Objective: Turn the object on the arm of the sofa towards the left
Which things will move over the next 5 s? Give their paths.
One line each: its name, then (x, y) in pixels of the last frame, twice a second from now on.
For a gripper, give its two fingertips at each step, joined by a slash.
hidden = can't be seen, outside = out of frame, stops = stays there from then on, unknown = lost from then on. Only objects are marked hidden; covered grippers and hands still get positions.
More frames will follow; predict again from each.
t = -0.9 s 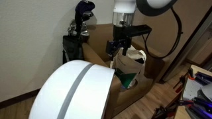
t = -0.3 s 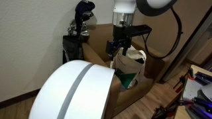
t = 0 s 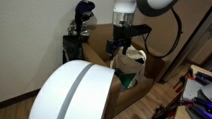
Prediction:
gripper: (123, 54)/(112, 59) (125, 42)/(112, 45) (127, 46)/(114, 47) (123, 59)/(110, 60) (120, 68)/(108, 71) (117, 73)/(107, 77) (112, 75)/(107, 77) (111, 73)/(107, 74) (110, 70)/(107, 71) (110, 71)/(108, 74) (114, 70)/(113, 73)

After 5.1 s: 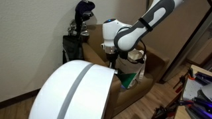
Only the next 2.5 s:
gripper: (114, 71)/(113, 74) (113, 75)/(113, 78) (112, 74)/(114, 77) (111, 75)/(113, 78) (111, 73)/(115, 78) (110, 69)/(115, 77)

